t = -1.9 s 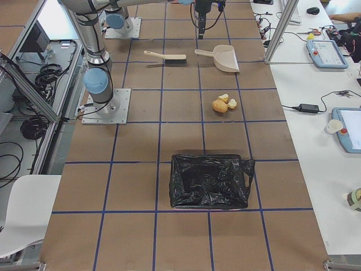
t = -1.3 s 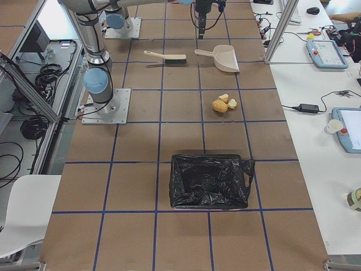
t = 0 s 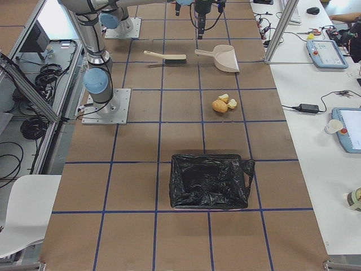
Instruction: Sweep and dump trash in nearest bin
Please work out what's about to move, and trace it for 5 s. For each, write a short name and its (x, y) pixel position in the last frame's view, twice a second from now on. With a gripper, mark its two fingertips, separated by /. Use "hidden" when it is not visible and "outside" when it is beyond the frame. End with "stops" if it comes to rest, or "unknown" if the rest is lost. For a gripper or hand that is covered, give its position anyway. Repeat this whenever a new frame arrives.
beige hand brush with black bristles: (169, 58) (169, 58) (169, 58) (169, 58) (169, 58) (169, 58) (169, 58) (170, 58) (170, 49) (171, 36) (174, 23)
robot's left gripper: (180, 9)/(178, 16) (172, 26)/(170, 35) (166, 39)/(164, 48) (161, 45)/(158, 54) (158, 49)/(155, 58) (156, 52)/(153, 61) (155, 55)/(153, 60) (156, 56)/(155, 58) (157, 50)/(157, 52) (157, 35)/(156, 38) (167, 19)/(166, 22)
robot's right gripper: (200, 28)/(200, 39) (199, 29)/(199, 40) (200, 29)/(199, 40) (200, 29)/(199, 40) (200, 29)/(200, 40) (200, 29)/(200, 40) (200, 29)/(200, 40) (200, 29)/(200, 40) (202, 32)/(203, 43) (204, 38)/(205, 50) (201, 46)/(203, 57)

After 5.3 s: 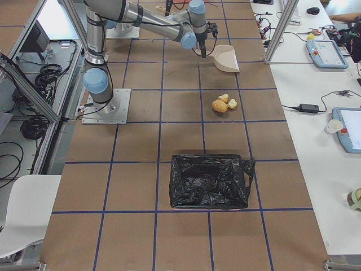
beige hand brush with black bristles: (175, 14) (174, 12) (173, 11) (173, 10) (173, 9) (176, 12) (182, 16) (194, 32) (207, 52) (212, 61) (214, 69)
beige dustpan: (223, 58) (223, 58) (223, 58) (224, 57) (224, 56) (227, 63) (230, 72) (228, 93) (225, 115) (220, 126) (220, 130)
robot's left gripper: (168, 13)/(167, 16) (165, 9)/(165, 11) (164, 8)/(164, 10) (164, 7)/(164, 9) (164, 7)/(164, 9) (164, 7)/(164, 9) (171, 13)/(171, 15) (180, 31)/(180, 33) (194, 49)/(194, 51) (199, 59)/(200, 61) (198, 65)/(198, 68)
robot's right gripper: (202, 47)/(204, 57) (202, 48)/(204, 57) (203, 48)/(204, 58) (203, 50)/(204, 58) (204, 53)/(204, 56) (209, 50)/(210, 54) (211, 61)/(213, 65) (208, 88)/(212, 92) (204, 120)/(209, 124) (208, 141)/(215, 142) (224, 144)/(230, 144)

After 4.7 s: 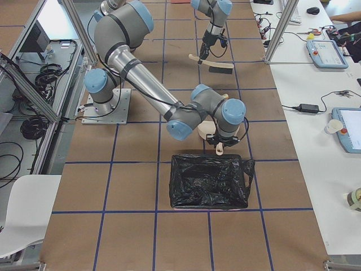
beige hand brush with black bristles: (215, 66) (214, 73) (213, 81) (211, 88) (210, 94) (209, 100) (208, 102) (209, 96) (211, 94) (213, 94) (214, 95)
beige dustpan: (218, 131) (221, 128) (225, 125) (228, 123) (229, 121) (229, 119) (229, 118) stops
robot's left gripper: (199, 61)/(199, 63) (196, 70)/(196, 72) (194, 78)/(195, 81) (197, 84)/(198, 86) (194, 88)/(194, 91) (190, 95)/(190, 98) (186, 99)/(186, 102) (187, 96)/(187, 98) (201, 88)/(201, 90) (203, 88)/(203, 91) (197, 91)/(198, 93)
robot's right gripper: (215, 146)/(222, 147) (228, 142)/(234, 141) (227, 141)/(233, 141) (226, 141)/(233, 141) (226, 138)/(232, 138) (226, 137)/(232, 137) (226, 136)/(232, 136) stops

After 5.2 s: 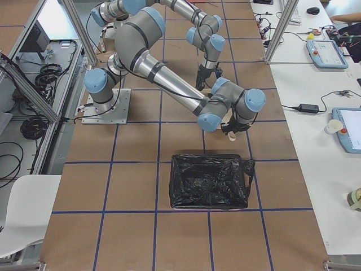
beige hand brush with black bristles: (215, 95) (215, 96) (216, 97) (217, 97) (217, 94) (215, 89) (212, 87) (210, 87) (211, 87) (211, 88) (211, 90)
robot's left gripper: (196, 91)/(196, 94) (196, 92)/(196, 94) (198, 94)/(198, 96) (199, 95)/(199, 97) (199, 94)/(199, 97) (199, 87)/(200, 89) (196, 84)/(196, 87) (194, 83)/(195, 86) (194, 84)/(195, 87) (194, 85)/(194, 88) (194, 88)/(194, 91)

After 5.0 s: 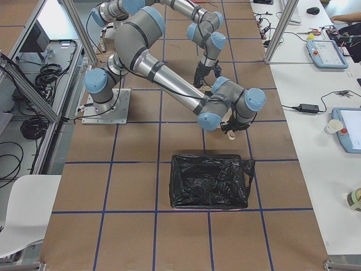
beige hand brush with black bristles: (211, 90) (210, 91) (211, 91) (211, 92) (211, 94) (211, 97) (212, 95) (218, 81) (223, 68) (223, 50) (212, 23)
beige dustpan: (229, 114) (229, 114) (229, 114) (229, 114) (229, 114) (229, 114) (229, 114) (229, 114) (229, 113) (230, 111) (232, 107)
bread piece with orange crust: hidden hidden hidden hidden hidden hidden hidden hidden hidden (231, 109) (235, 99)
robot's left gripper: (194, 88)/(194, 91) (193, 88)/(193, 91) (193, 89)/(193, 91) (194, 89)/(194, 92) (194, 92)/(194, 94) (193, 96)/(192, 99) (188, 99)/(187, 101) (187, 97)/(185, 98) (200, 80)/(199, 81) (210, 46)/(210, 47) (196, 25)/(197, 27)
robot's right gripper: (226, 132)/(231, 132) (226, 132)/(231, 132) (226, 132)/(231, 132) (225, 132)/(231, 132) (225, 132)/(231, 132) (225, 132)/(231, 132) (226, 132)/(231, 132) (226, 132)/(231, 132) (226, 132)/(232, 132) (226, 131)/(232, 132) (222, 126)/(228, 127)

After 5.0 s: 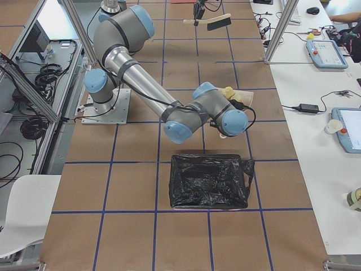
beige hand brush with black bristles: (211, 21) (189, 22) (175, 34) (171, 41) (167, 48) (165, 50) (163, 52) (162, 54) hidden hidden hidden
beige dustpan: (232, 106) (221, 129) (207, 181) (212, 192) (217, 203) (225, 178) (233, 151) (238, 131) (239, 119) (240, 107) (240, 102)
round brown bread roll: hidden (205, 124) (190, 171) hidden hidden hidden hidden (204, 171) stops
bread piece with orange crust: (235, 98) (228, 133) (211, 186) (214, 183) (217, 180) stops
pale yellow chunk: (228, 92) (222, 123) (207, 173) (214, 180) (222, 187) stops
robot's left gripper: (194, 25)/(195, 26) (172, 26)/(173, 28) (160, 35)/(161, 38) (157, 44)/(157, 47) (152, 49)/(153, 52) (149, 53)/(149, 56) (148, 54)/(147, 56) (149, 51)/(148, 53) (151, 49)/(150, 51) (150, 51)/(150, 54) (150, 53)/(150, 55)
robot's right gripper: (221, 126)/(228, 128) (198, 157)/(205, 161) (176, 202)/(183, 208) (184, 214)/(192, 219) (195, 212)/(204, 216) (201, 202)/(210, 205) (212, 163)/(221, 165) (218, 131)/(226, 134) (218, 113)/(223, 118) (215, 102)/(219, 107) (217, 93)/(220, 98)

